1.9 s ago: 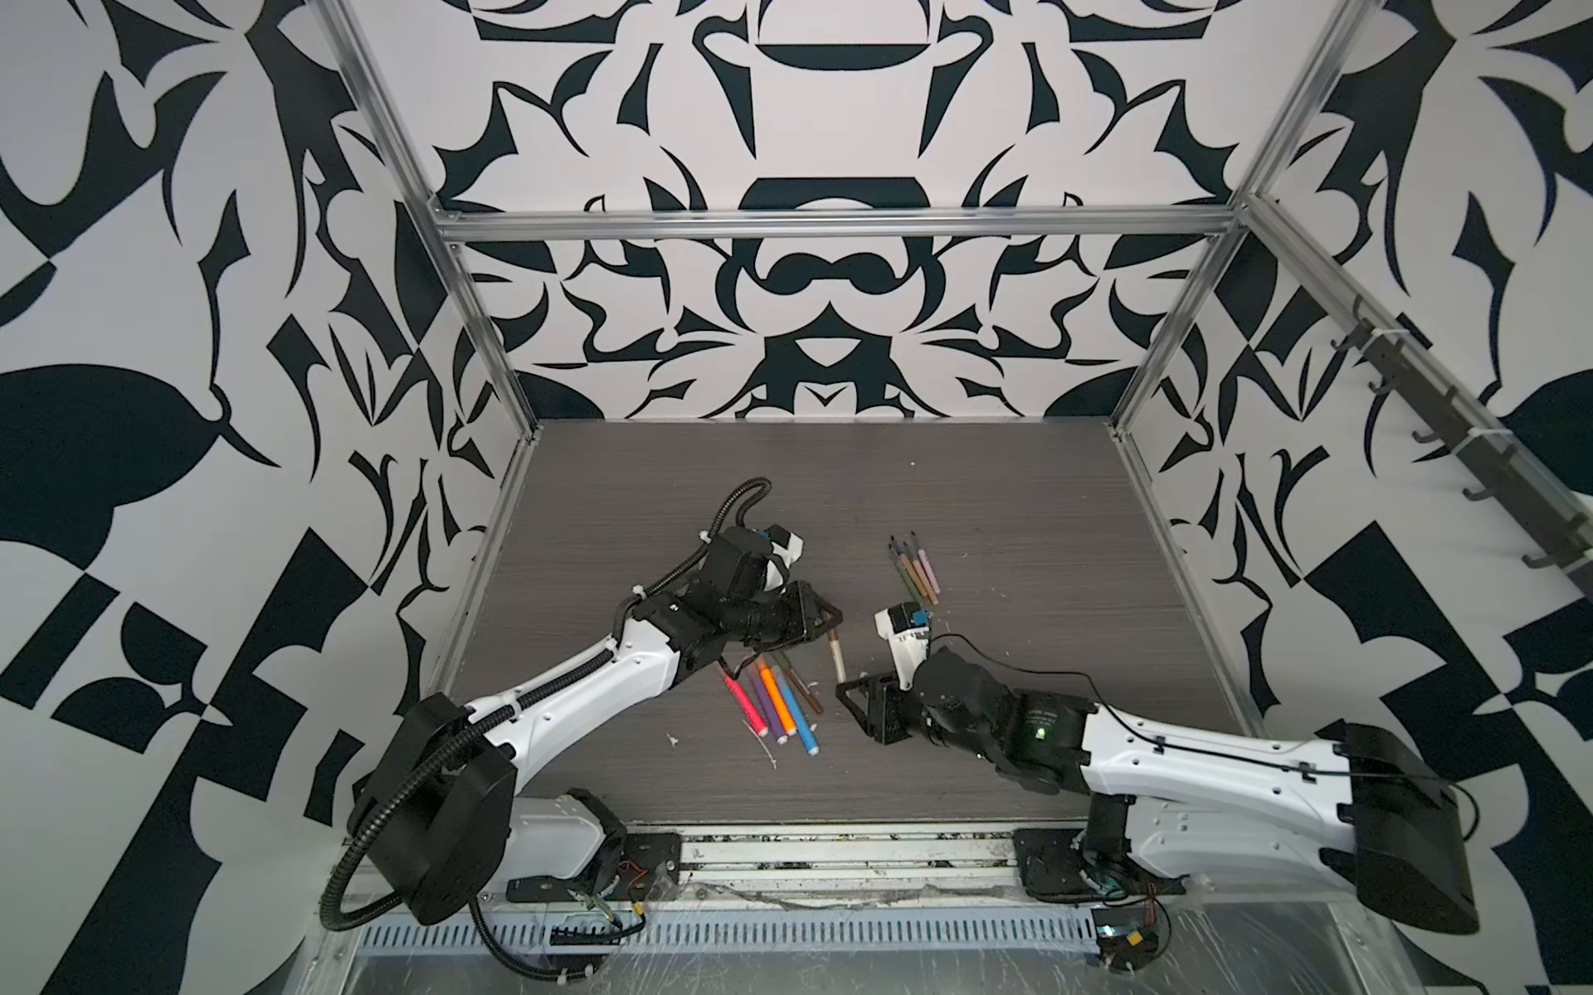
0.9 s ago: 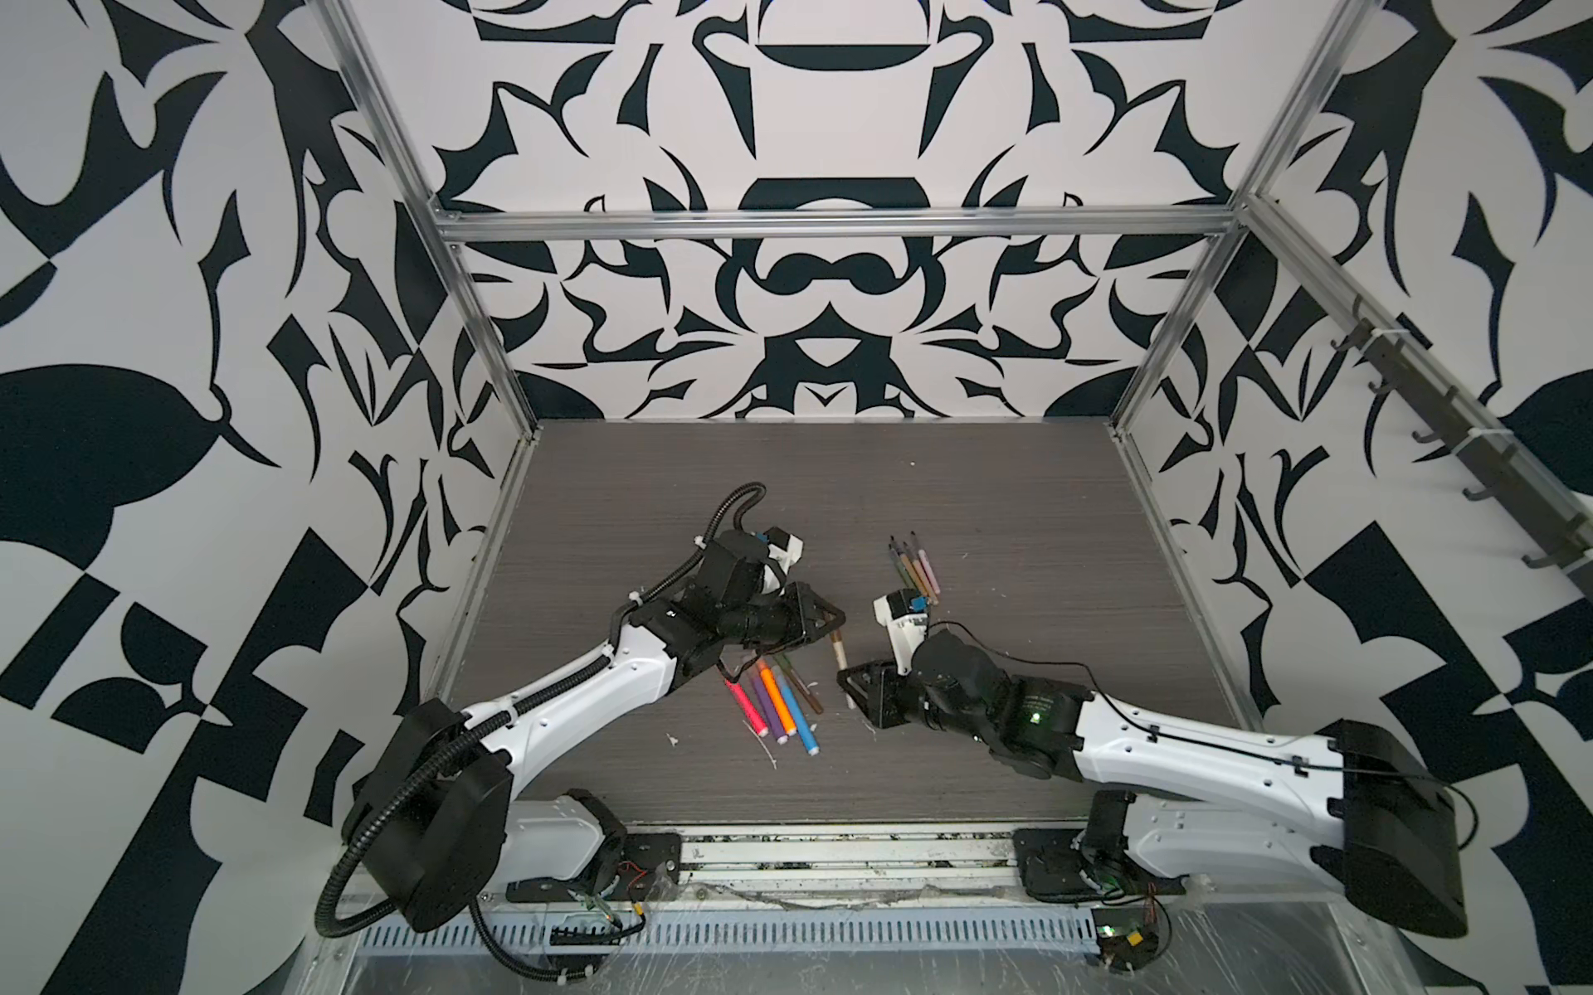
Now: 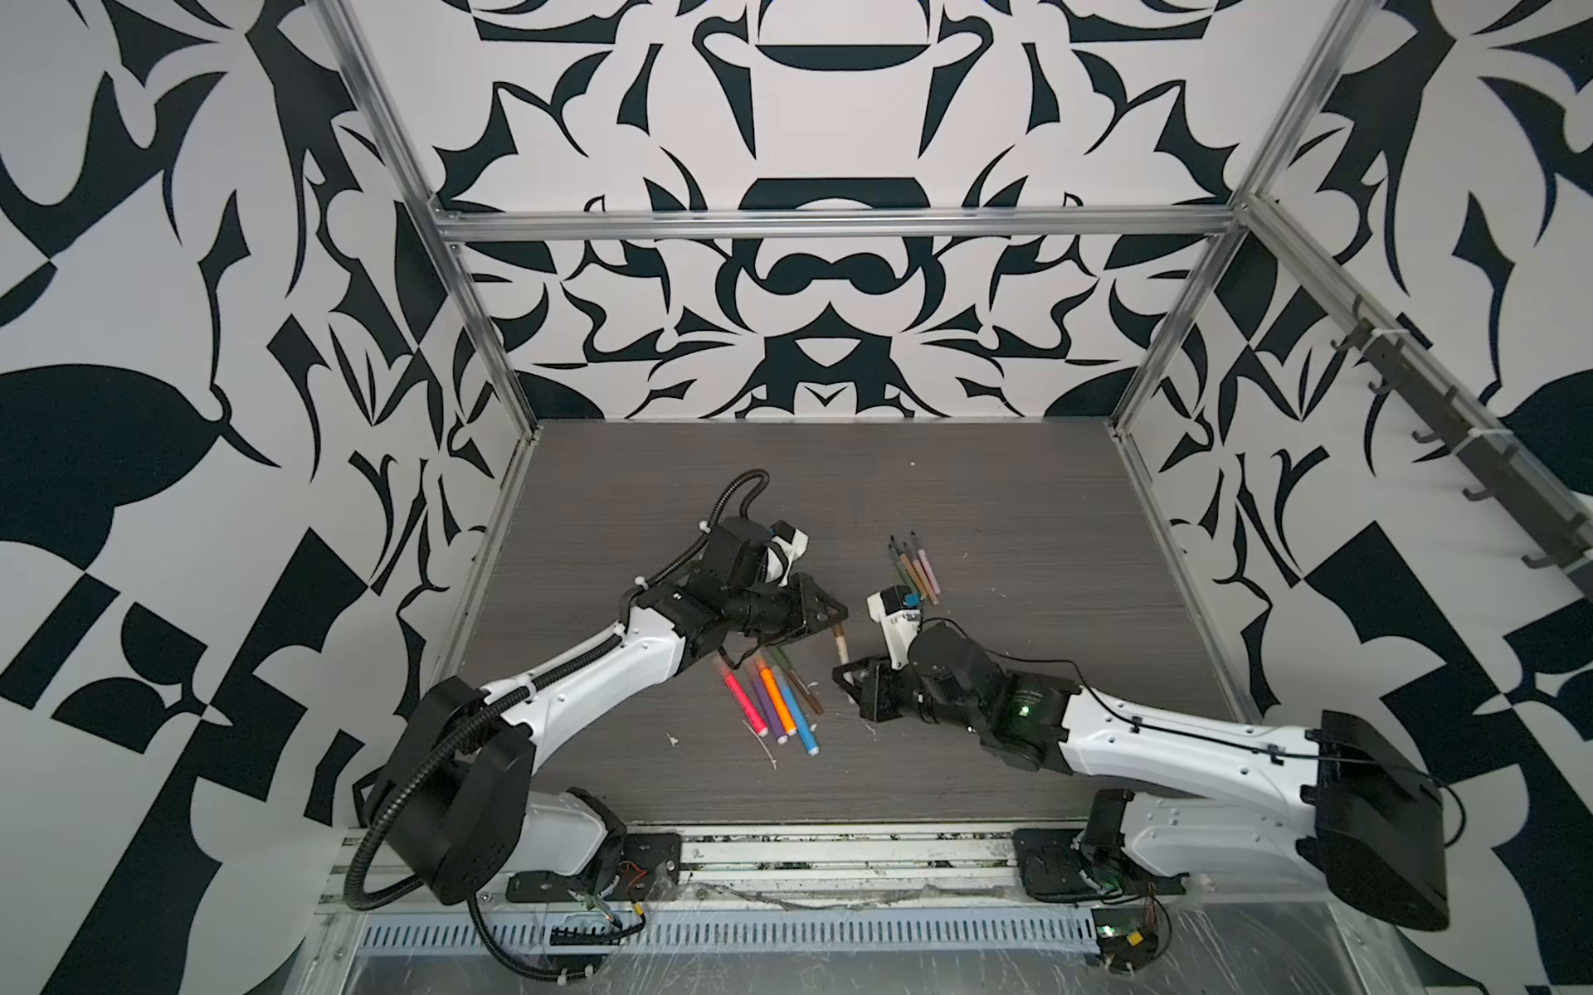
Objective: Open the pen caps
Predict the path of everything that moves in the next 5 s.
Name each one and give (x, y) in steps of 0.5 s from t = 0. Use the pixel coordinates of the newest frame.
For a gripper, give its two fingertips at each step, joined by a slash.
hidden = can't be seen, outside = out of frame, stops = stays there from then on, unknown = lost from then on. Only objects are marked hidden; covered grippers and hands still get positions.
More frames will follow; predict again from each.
beige pen body: (846, 664) (842, 641) (835, 633) (842, 678) (845, 686) (846, 684) (847, 684) (849, 684) (852, 684) (856, 675) (865, 631)
brown pen cap: (836, 624) (832, 602) (815, 575) hidden hidden hidden hidden (687, 585) stops
robot's left gripper: (838, 614)/(843, 611) (831, 587)/(837, 584) (820, 574)/(825, 570) (736, 457)/(742, 454) (665, 564)/(672, 560) (668, 576)/(674, 572) (677, 581)/(684, 574) (678, 583)/(690, 571) (685, 577)/(696, 566) stops
robot's right gripper: (835, 676)/(839, 675) (827, 652)/(832, 652) (827, 641)/(831, 641) (843, 712)/(847, 712) (848, 707)/(853, 707) (849, 708)/(854, 707) (851, 709)/(855, 709) (853, 707)/(858, 706) stops

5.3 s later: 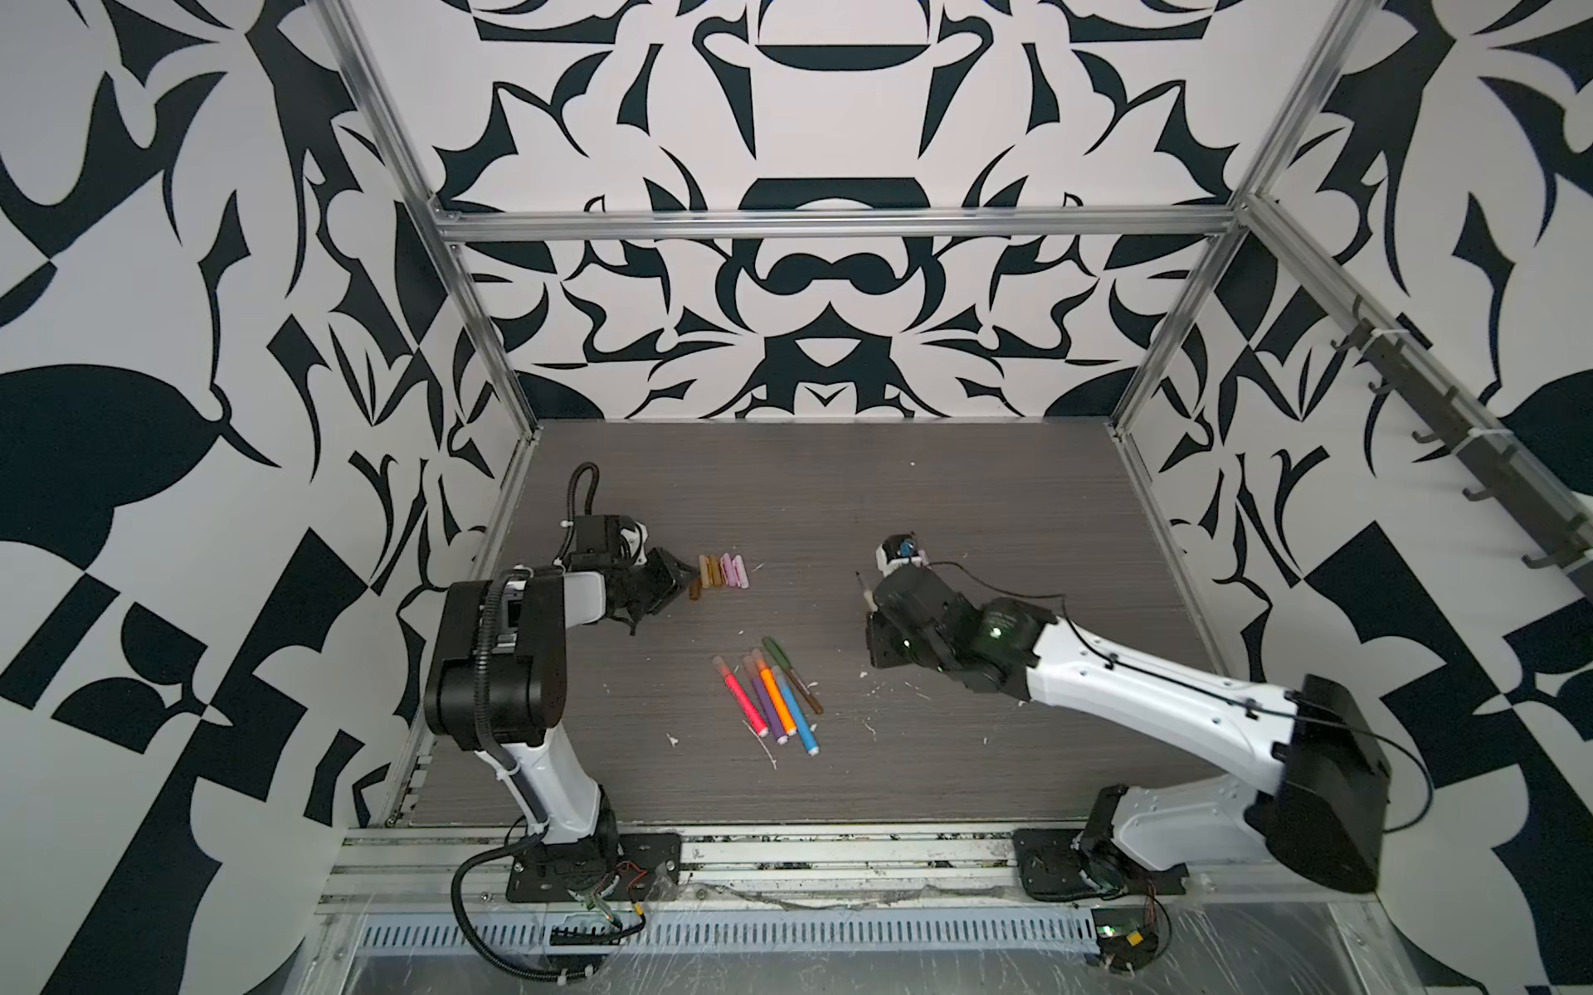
beige pen body: (871, 604) hidden hidden hidden hidden (894, 577) stops
brown pen body: (801, 684) (801, 684) (801, 684) (801, 684) (801, 684) (801, 684) (801, 684) hidden hidden (855, 652) (860, 627)
green pen cap: (774, 652) (774, 652) (774, 652) (774, 652) (774, 652) (774, 652) (774, 652) (774, 652) hidden (839, 615) (847, 591)
robot's left gripper: (683, 584)/(695, 573) (677, 583)/(689, 572) (677, 582)/(688, 571) (677, 581)/(688, 570) (676, 580)/(688, 570) (702, 593)/(716, 582) (710, 616)/(726, 606) (710, 633)/(727, 622) (724, 638)/(740, 627) (740, 641)/(757, 629) (738, 584)/(759, 574)
robot's right gripper: (873, 625)/(879, 624) (869, 602)/(873, 599) (875, 593)/(880, 589) (884, 602)/(896, 591) (877, 607)/(891, 597) (826, 700)/(839, 691) (815, 702)/(830, 694) (801, 697)/(814, 689) (836, 696)/(842, 693) (843, 675)/(849, 674) (873, 667)/(878, 665)

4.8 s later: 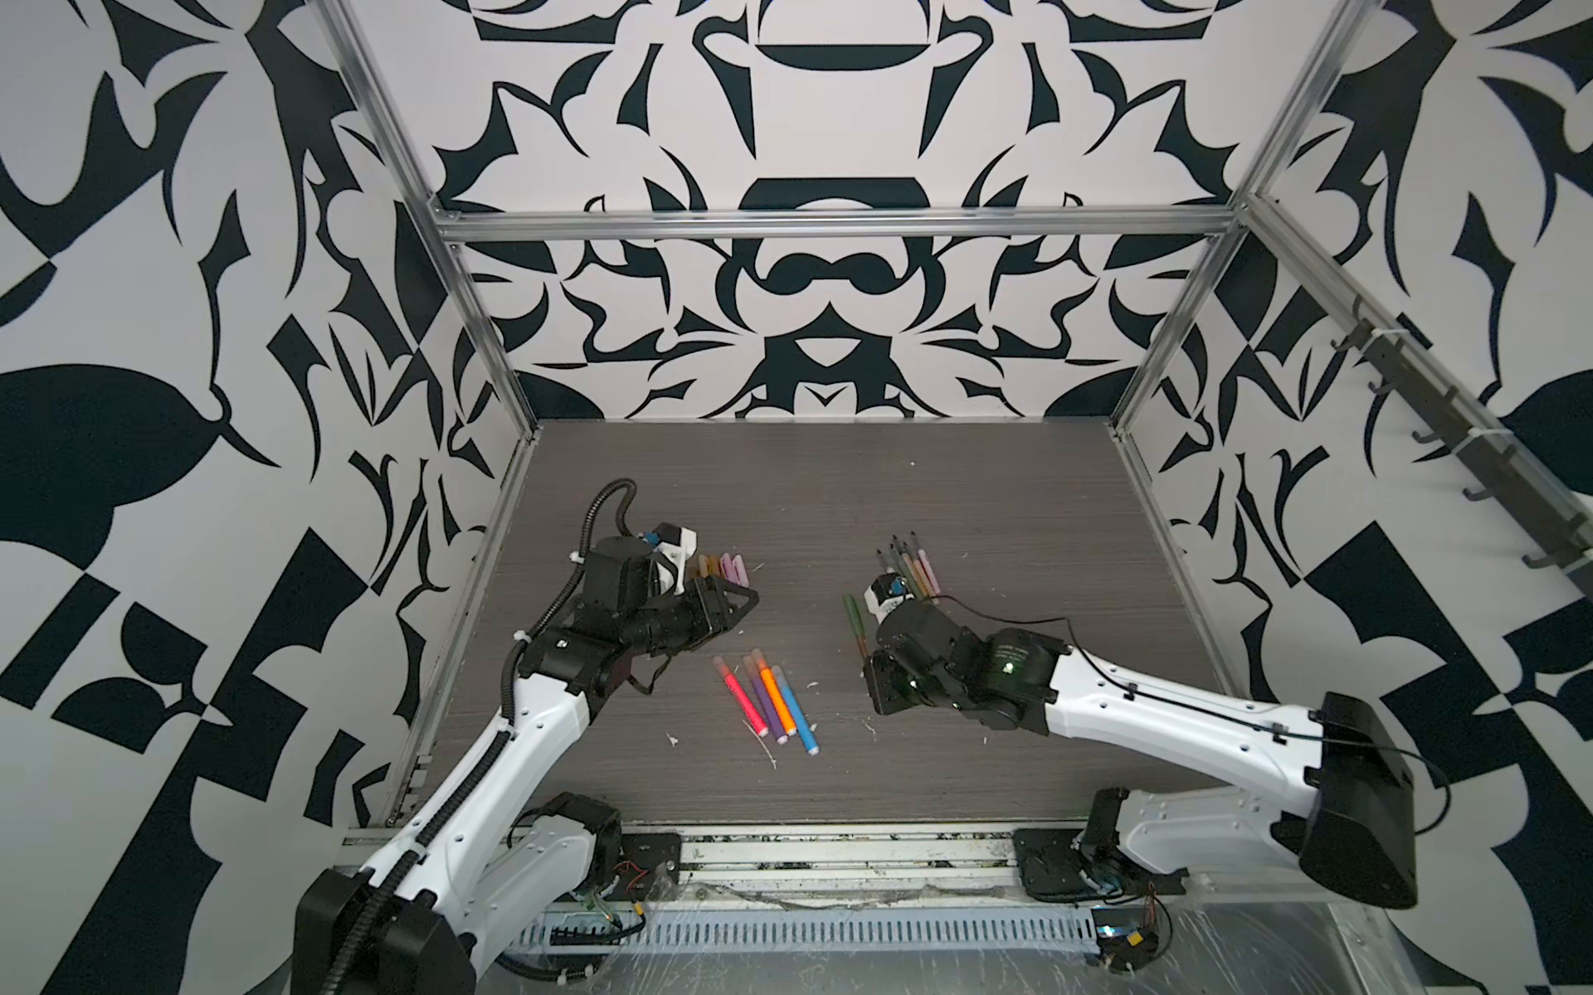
brown pen body: (864, 649) (854, 595) (848, 607) (840, 602) (874, 614) (859, 627) (834, 629) (830, 622) stops
green pen cap: (851, 612) (841, 560) (835, 573) (828, 568) (859, 575) (841, 587) (824, 590) (820, 586) (818, 584) (817, 582) hidden
robot's left gripper: (738, 610)/(757, 598) (744, 543)/(765, 533) (781, 548)/(798, 537) (789, 552)/(807, 541) (808, 572)/(827, 559) (814, 582)/(834, 568) (819, 586)/(839, 573) (822, 591)/(839, 580) (821, 586)/(836, 578) stops
robot's right gripper: (866, 671)/(872, 669) (855, 615)/(860, 614) (847, 633)/(853, 632) (840, 620)/(846, 619) (873, 632)/(878, 631) (854, 638)/(859, 637) (833, 640)/(838, 640) (826, 635)/(831, 635) (825, 631)/(830, 631) stops

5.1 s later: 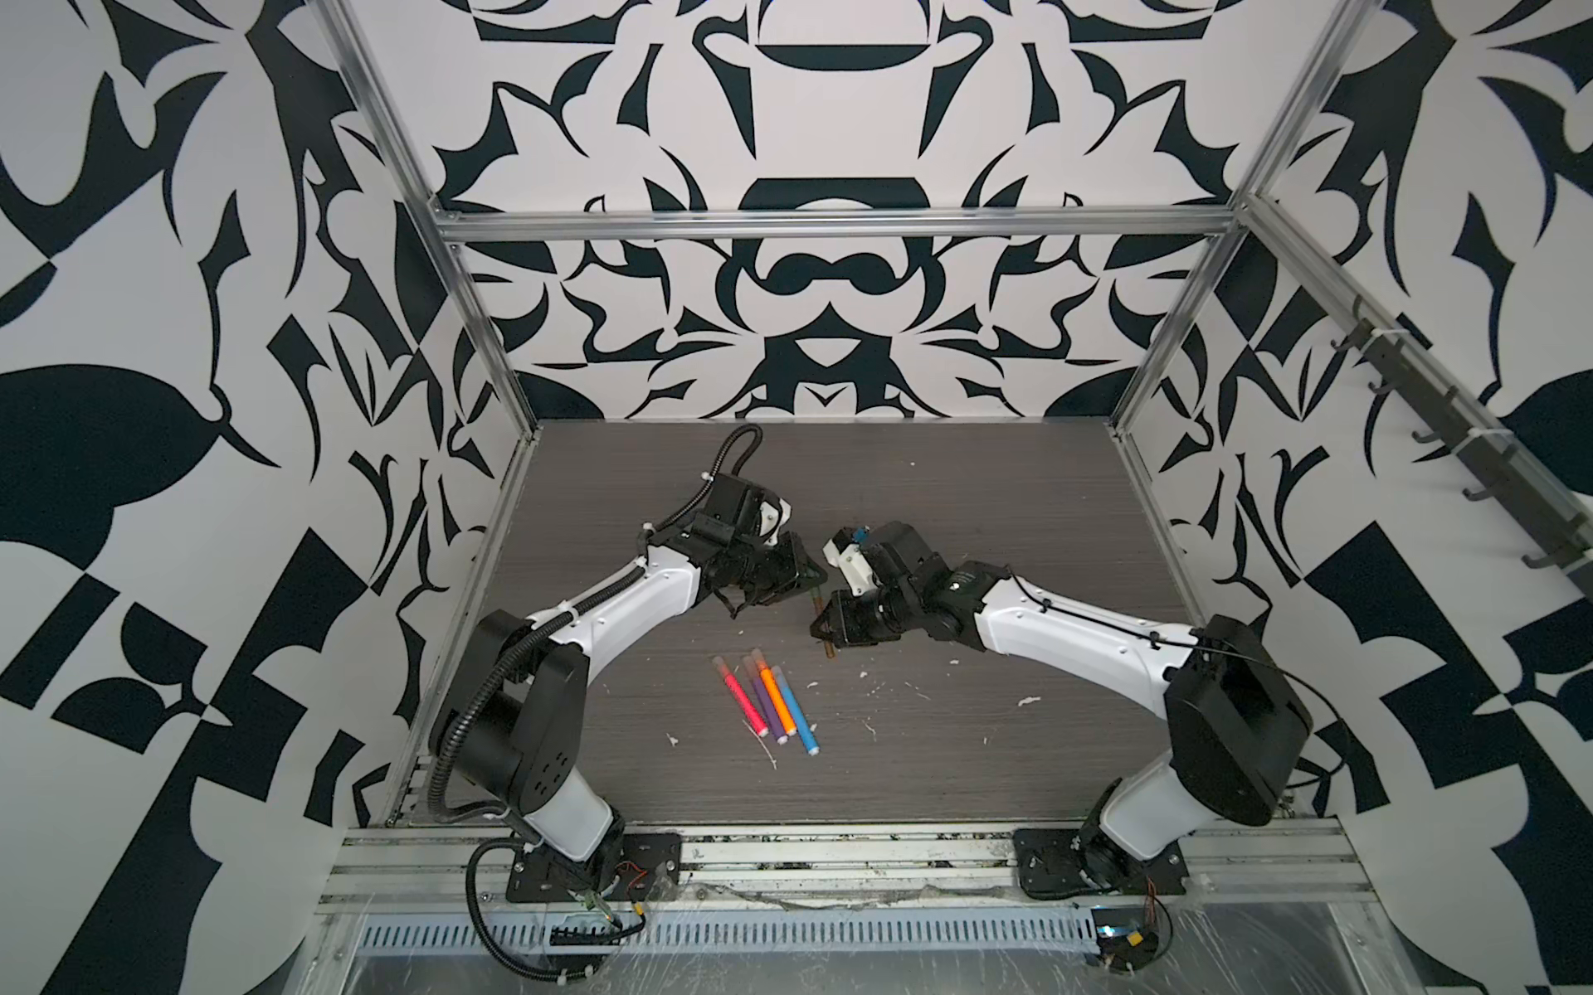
brown pen body: (821, 622) (824, 667) (829, 644) (831, 639) (832, 637) (835, 637) (839, 637) hidden hidden (888, 584) (900, 580)
robot's left gripper: (818, 580)/(824, 576) (746, 478)/(751, 474) (683, 557)/(689, 552) (677, 568)/(683, 564) (681, 576)/(687, 572) (678, 578)/(694, 565) (676, 577)/(693, 565) (689, 601)/(710, 590) stops
robot's right gripper: (814, 630)/(818, 629) (818, 679)/(822, 679) (821, 662)/(826, 662) (828, 659)/(832, 659) (828, 656)/(833, 655) (829, 656)/(834, 655) (840, 648)/(845, 647) (873, 607)/(878, 604) (879, 595)/(883, 591) stops

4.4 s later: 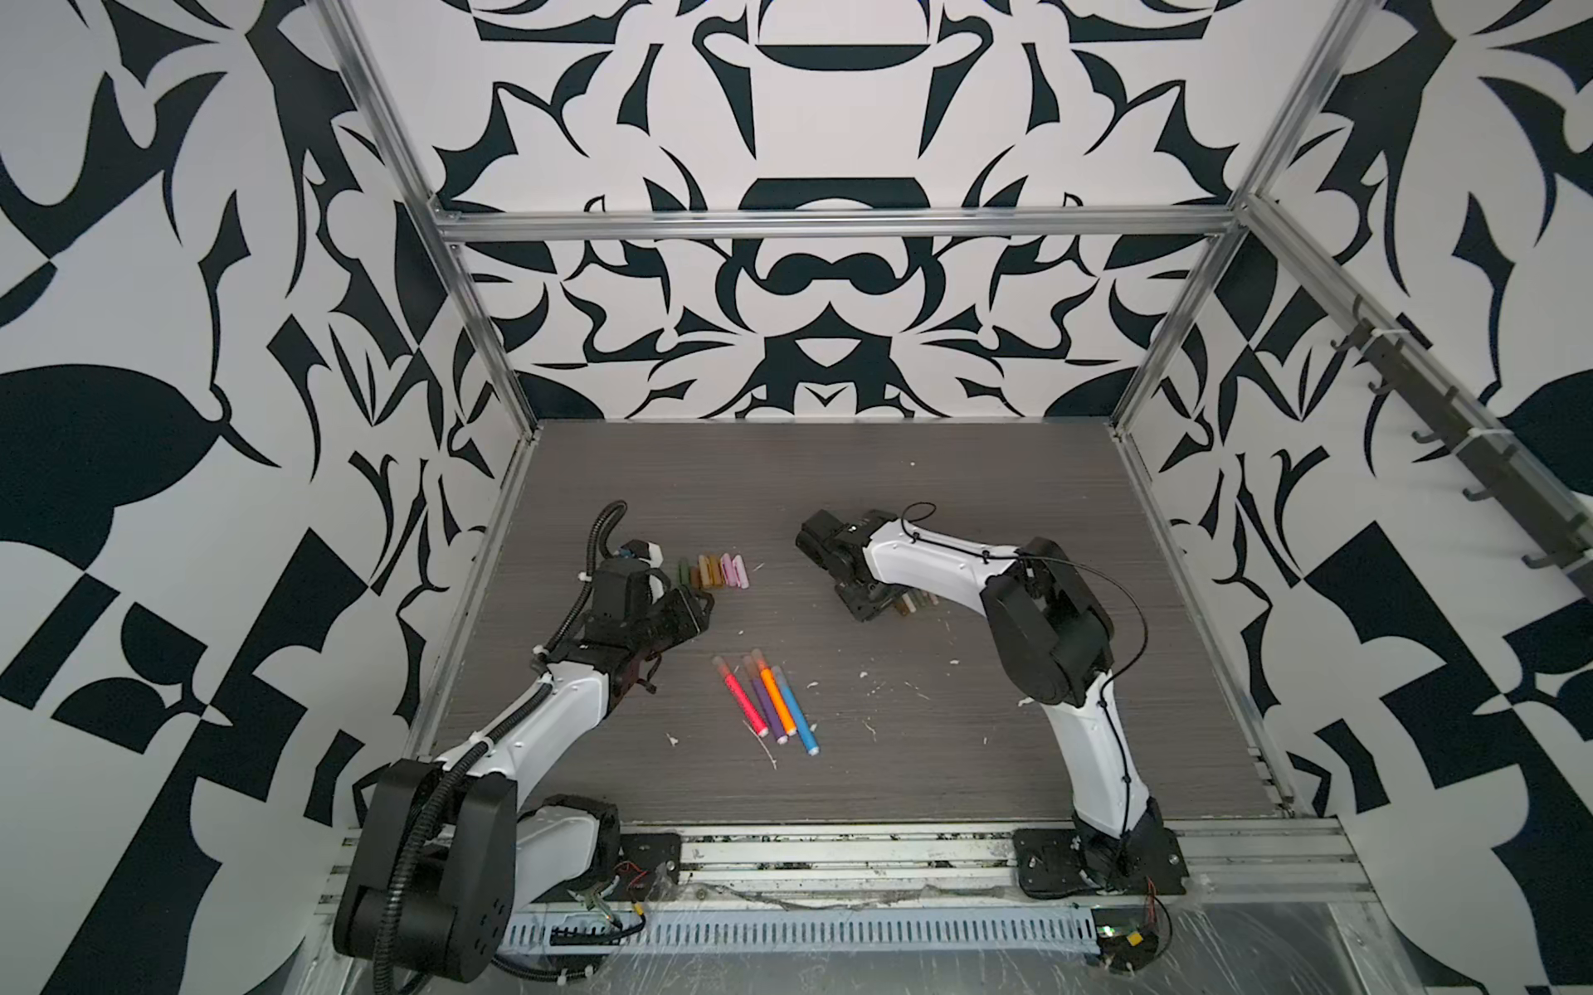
brown pen body: (886, 585) (898, 581) (909, 577) stops
robot's right gripper: (876, 600)/(896, 584) (863, 595)/(874, 589) (879, 588)/(893, 584) (946, 538)/(955, 539) (1015, 538)/(1016, 539) (1008, 553)/(1008, 553) (1001, 556)/(1002, 557) (987, 558)/(988, 558) (971, 560)/(971, 560) stops

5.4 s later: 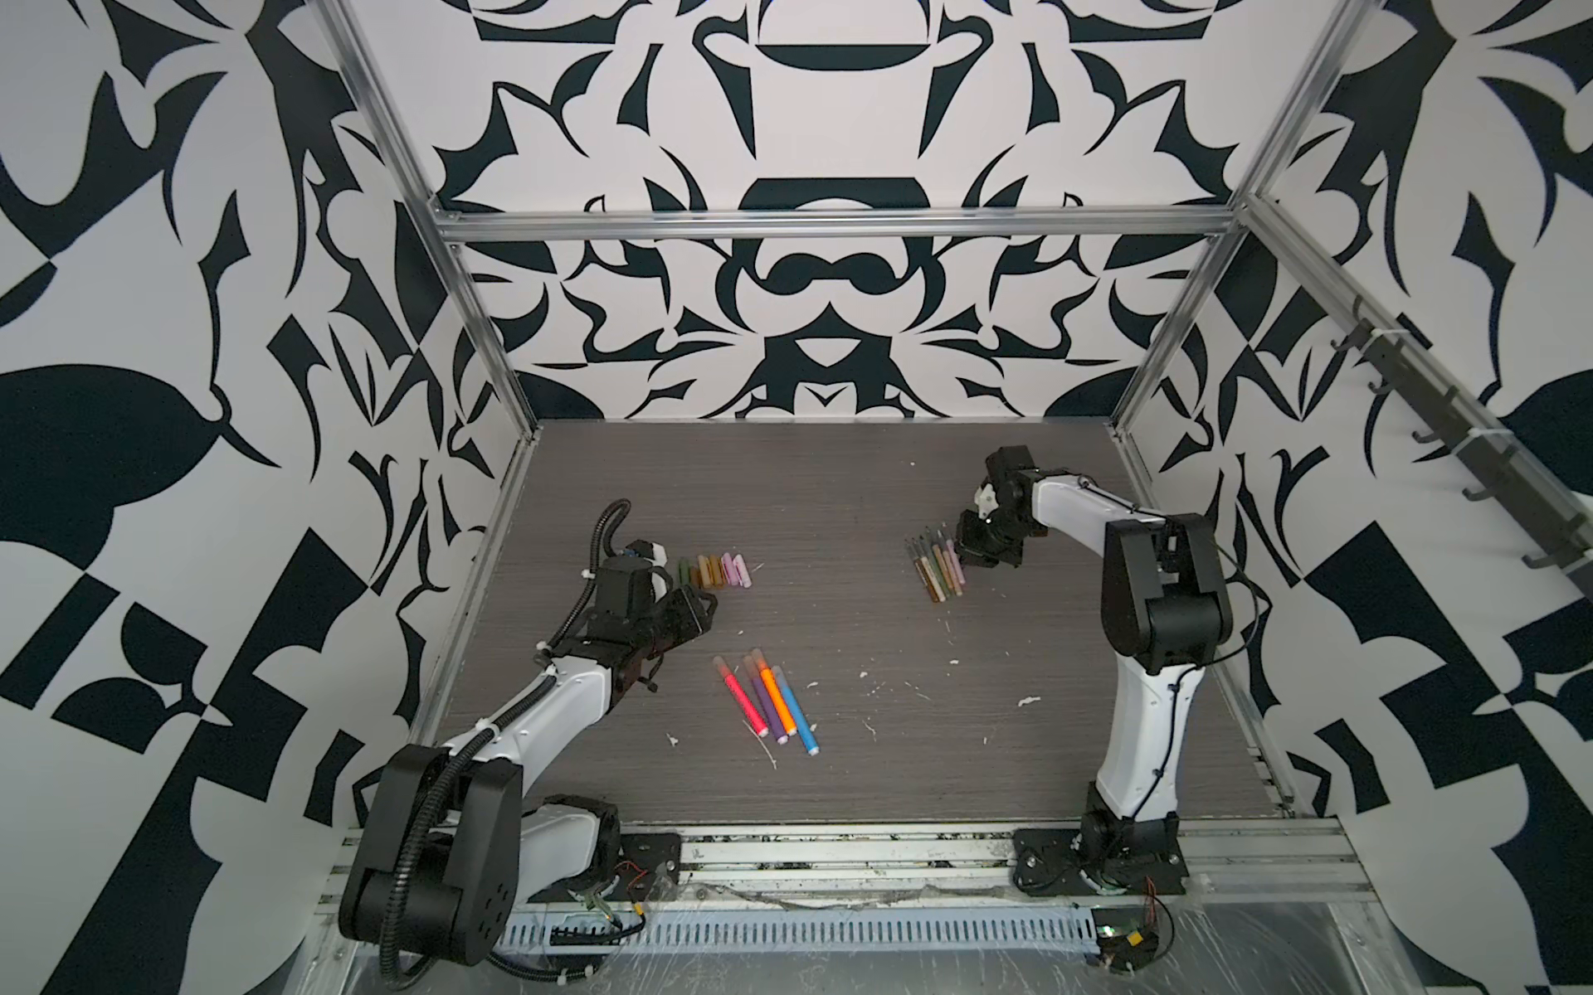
robot's right gripper: (959, 561)/(960, 561) (963, 560)/(964, 560) (968, 559)/(969, 559) (970, 559)/(971, 559) (973, 558)/(974, 558) (982, 557)/(983, 558) (832, 710)/(857, 699) (809, 731)/(848, 712) (813, 740)/(838, 726) (798, 741)/(818, 729) (821, 734)/(829, 730)

